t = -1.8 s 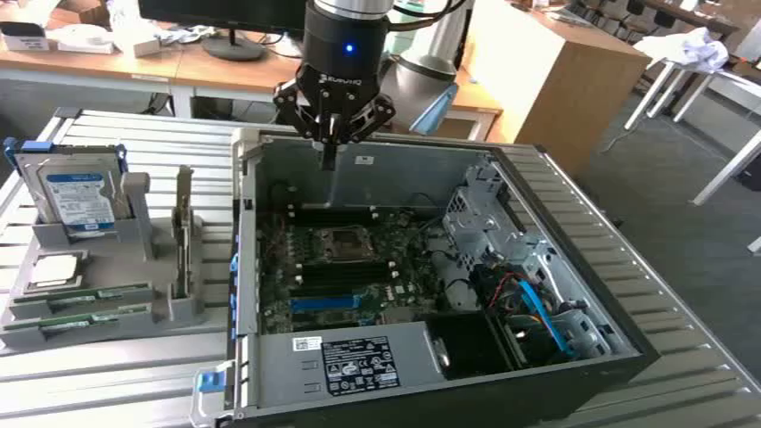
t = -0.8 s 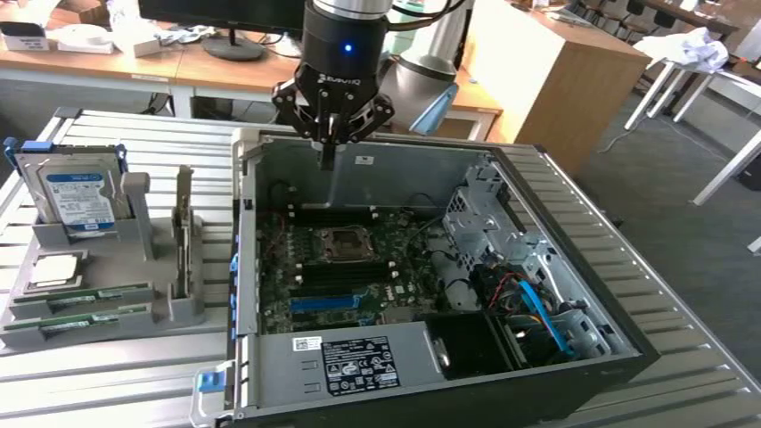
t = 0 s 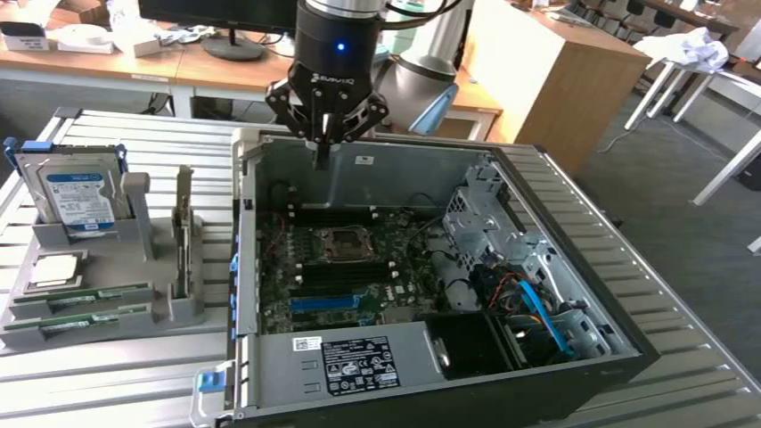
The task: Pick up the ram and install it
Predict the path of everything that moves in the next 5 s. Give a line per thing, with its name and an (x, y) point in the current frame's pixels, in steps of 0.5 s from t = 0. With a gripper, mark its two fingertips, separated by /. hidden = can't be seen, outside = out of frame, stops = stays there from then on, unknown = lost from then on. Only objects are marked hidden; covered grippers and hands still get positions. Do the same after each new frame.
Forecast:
gripper: (321, 166)/(320, 166) (317, 166)/(316, 166) (313, 166)/(312, 165) (309, 165)/(308, 165) (303, 165)/(303, 165) (298, 165)/(297, 165) (294, 165)/(293, 165) (289, 164)/(288, 164) (285, 164)/(284, 164) (281, 164)/(280, 164) (277, 164)/(276, 164)

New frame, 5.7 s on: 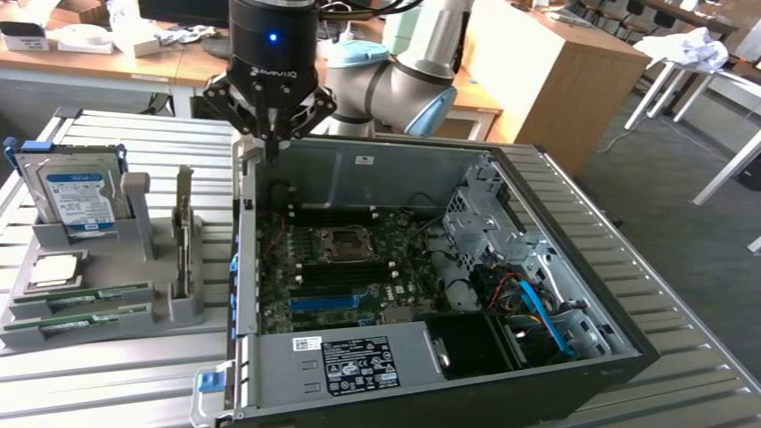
gripper: (272, 164)/(271, 164) (268, 164)/(268, 163) (265, 163)/(264, 163) (261, 163)/(260, 163) (257, 163)/(256, 163) (253, 163)/(252, 163) (249, 163)/(248, 163) (245, 163)/(244, 162) (242, 162)/(241, 162) (237, 162)/(236, 162) (232, 162)/(231, 162)

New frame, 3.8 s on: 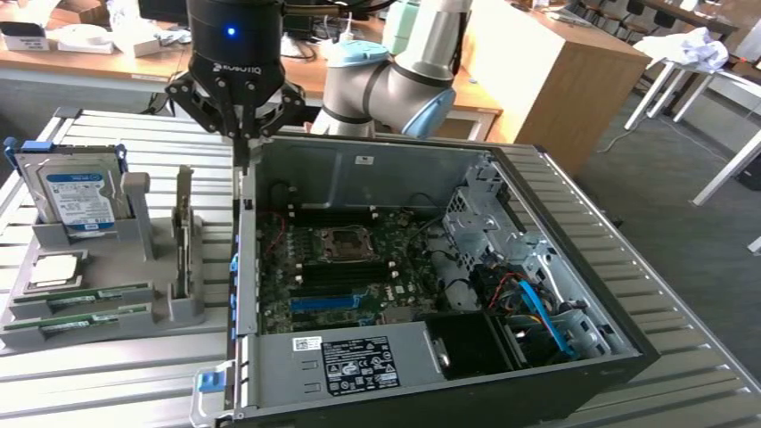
gripper: (243, 162)/(242, 162) (240, 162)/(239, 162) (234, 162)/(233, 162) (229, 162)/(229, 162) (226, 162)/(225, 162) (223, 162)/(222, 161) (218, 161)/(217, 161) (215, 161)/(214, 161) (211, 161)/(210, 161) stops

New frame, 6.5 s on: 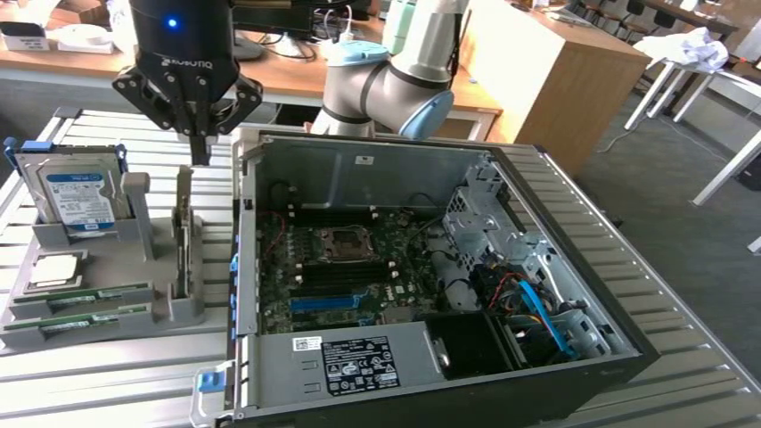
gripper: (202, 161)/(202, 161) (201, 161)/(200, 161) (200, 161)/(199, 160) (198, 160)/(197, 160) (197, 160)/(196, 160) (197, 160)/(196, 160) (194, 160)/(193, 160) (190, 160)/(189, 160) (185, 160)/(184, 160) stops

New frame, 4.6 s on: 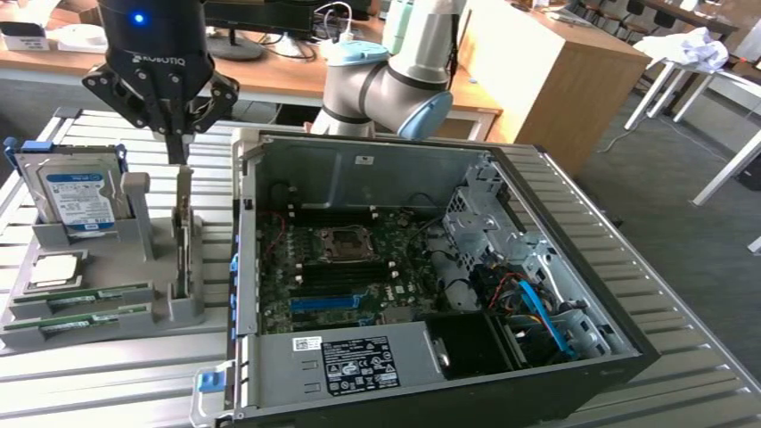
gripper: (181, 160)/(180, 160) (178, 160)/(177, 160) (176, 160)/(175, 160) (175, 160)/(174, 159) (166, 159)/(165, 159) (164, 159)/(163, 159) (161, 159)/(160, 159) (158, 159)/(157, 159) (155, 159)/(154, 159) (151, 158)/(150, 158) (147, 158)/(146, 158)

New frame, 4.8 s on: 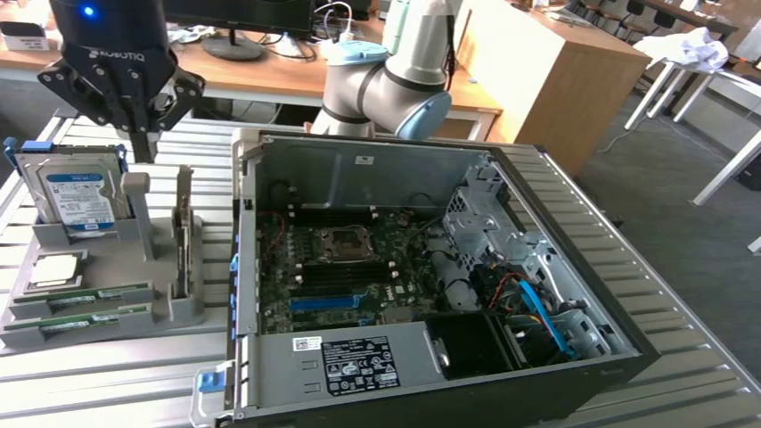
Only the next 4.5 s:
gripper: (149, 158)/(148, 158) (146, 158)/(145, 158) (146, 158)/(144, 158) (145, 158)/(144, 158) (145, 161)/(144, 160) (144, 163)/(143, 163) (143, 165)/(142, 165) (142, 168)/(141, 168) stops

